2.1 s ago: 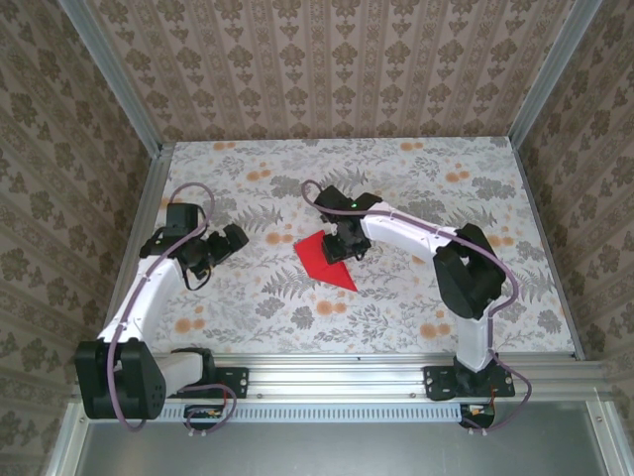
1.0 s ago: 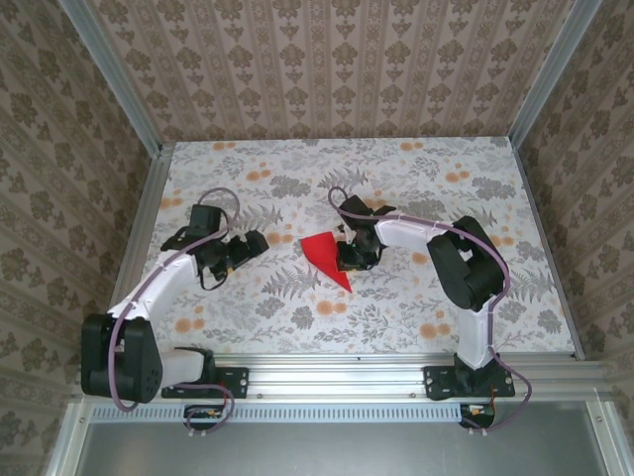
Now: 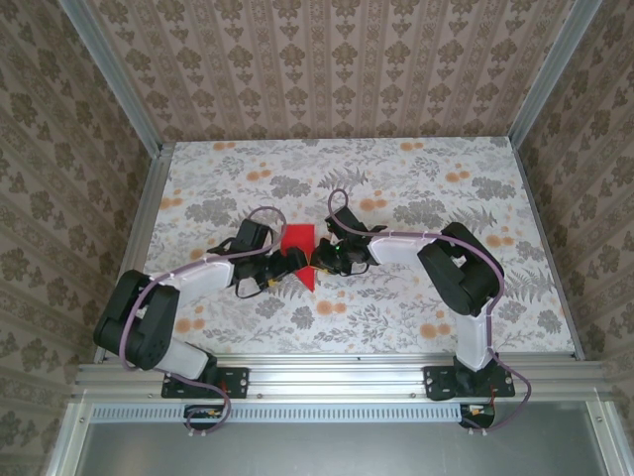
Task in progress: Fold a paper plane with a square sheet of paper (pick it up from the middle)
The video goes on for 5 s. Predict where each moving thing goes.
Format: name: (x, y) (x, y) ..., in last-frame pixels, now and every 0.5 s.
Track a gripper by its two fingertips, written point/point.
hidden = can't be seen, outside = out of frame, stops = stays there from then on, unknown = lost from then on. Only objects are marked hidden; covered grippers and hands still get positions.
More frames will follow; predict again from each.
robot's left gripper: (281, 277)/(304, 265) (285, 275)/(301, 266) (286, 275)/(297, 270) (285, 277)/(295, 272) (286, 275)/(297, 269) (291, 272)/(301, 264) (298, 264)/(305, 259) (300, 259)/(301, 258) (297, 263)/(298, 263) (298, 262)/(300, 262) (298, 268)/(304, 266)
robot's right gripper: (312, 265)/(317, 267) (312, 261)/(318, 263) (309, 258)/(319, 259) (305, 260)/(312, 260) (316, 260)/(317, 260) (317, 260)/(317, 260) (317, 259)/(317, 260) (319, 251)/(324, 253) (310, 250)/(313, 251) (311, 260)/(313, 261) (312, 261)/(314, 262)

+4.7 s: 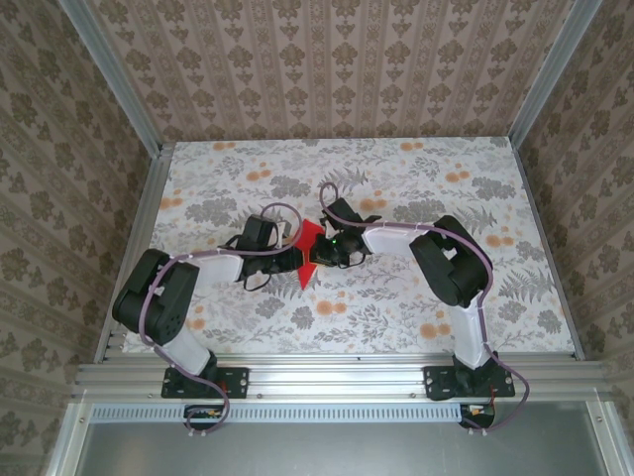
red folded paper: (308, 249) (309, 248) (311, 247) (314, 247) (317, 249) stops
robot's left gripper: (297, 261)/(302, 260) (298, 270)/(303, 269) (298, 272)/(300, 272) (296, 273)/(296, 273) (300, 272)/(300, 272) (302, 273)/(303, 273) (303, 273)/(304, 273) (303, 273)/(304, 273) (295, 271)/(308, 278) (287, 271)/(304, 272) (295, 274)/(305, 271)
robot's right gripper: (311, 261)/(313, 261) (312, 260)/(313, 261) (312, 258)/(314, 259) (316, 239)/(326, 246) (307, 231)/(318, 242) (302, 237)/(313, 248) (311, 241)/(320, 248) (314, 245)/(320, 248) (320, 249)/(320, 249) stops

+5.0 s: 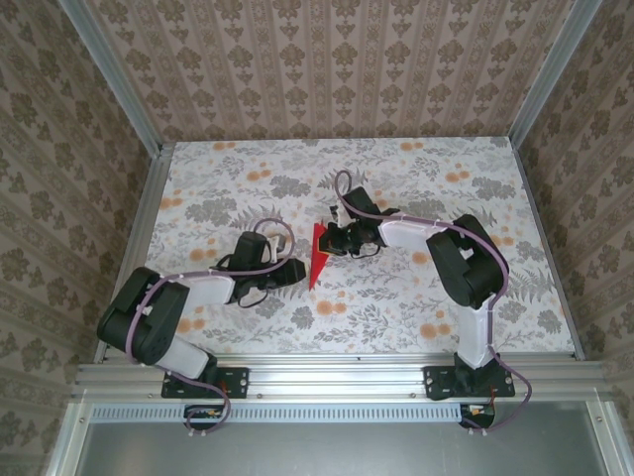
robot's left gripper: (295, 274)/(305, 271) (299, 270)/(307, 268) (303, 271)/(311, 269) (307, 277)/(313, 277) (305, 276)/(308, 276) (299, 259)/(312, 259) (306, 266)/(311, 265) (301, 264)/(306, 263) (303, 258)/(305, 257) (307, 253)/(308, 253) (306, 253)/(310, 251)

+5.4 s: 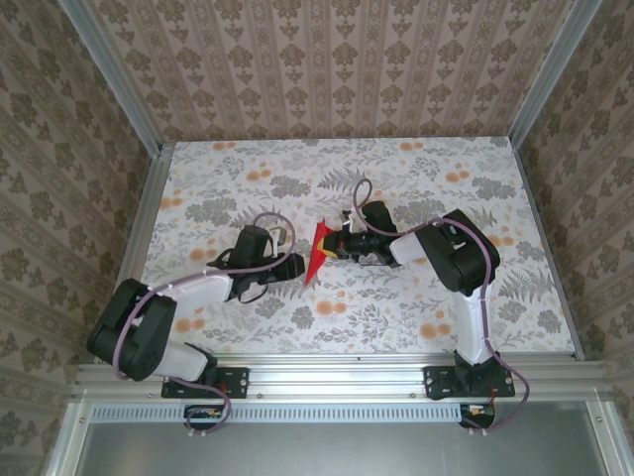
robot's left gripper: (293, 266)/(303, 265) (297, 270)/(306, 272) (301, 273)/(306, 274) (305, 274)/(306, 275) (309, 276)/(309, 276) (308, 275)/(308, 275) (308, 274)/(309, 274) (309, 274)/(309, 274) (301, 271)/(314, 278) (287, 269)/(302, 268) (285, 267)/(293, 264)
robot's right gripper: (318, 247)/(319, 248) (319, 245)/(319, 246) (319, 245)/(319, 246) (319, 244)/(320, 246) (318, 240)/(326, 248) (321, 249)/(327, 253) (318, 247)/(325, 252) (313, 243)/(317, 246) (320, 246)/(320, 246) (315, 253)/(315, 253) (309, 258)/(309, 259)

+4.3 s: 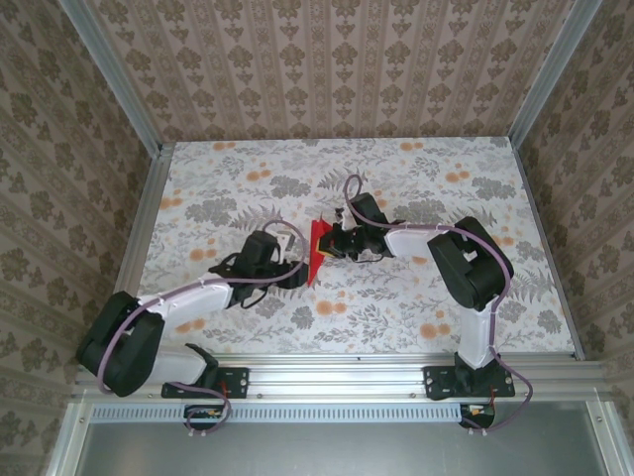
robot's left gripper: (288, 267)/(305, 270) (290, 267)/(299, 265) (287, 259)/(295, 256) (294, 263)/(300, 260) (308, 268)/(311, 267) (310, 266)/(312, 266) (306, 263)/(312, 262) (301, 277)/(313, 278) (307, 274)/(314, 276) (307, 274)/(311, 275) (307, 273)/(308, 273)

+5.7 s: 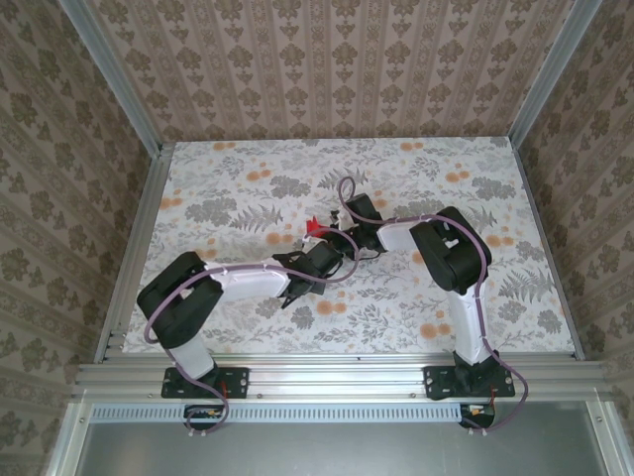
robot's left gripper: (307, 272)/(311, 273) (299, 267)/(312, 266) (310, 264)/(313, 263) (312, 264)/(315, 263) (313, 264)/(316, 263) (315, 265)/(317, 264) (311, 266)/(315, 265) (312, 266)/(318, 265) (307, 268)/(316, 266) (316, 265)/(323, 263) (318, 273)/(327, 272)

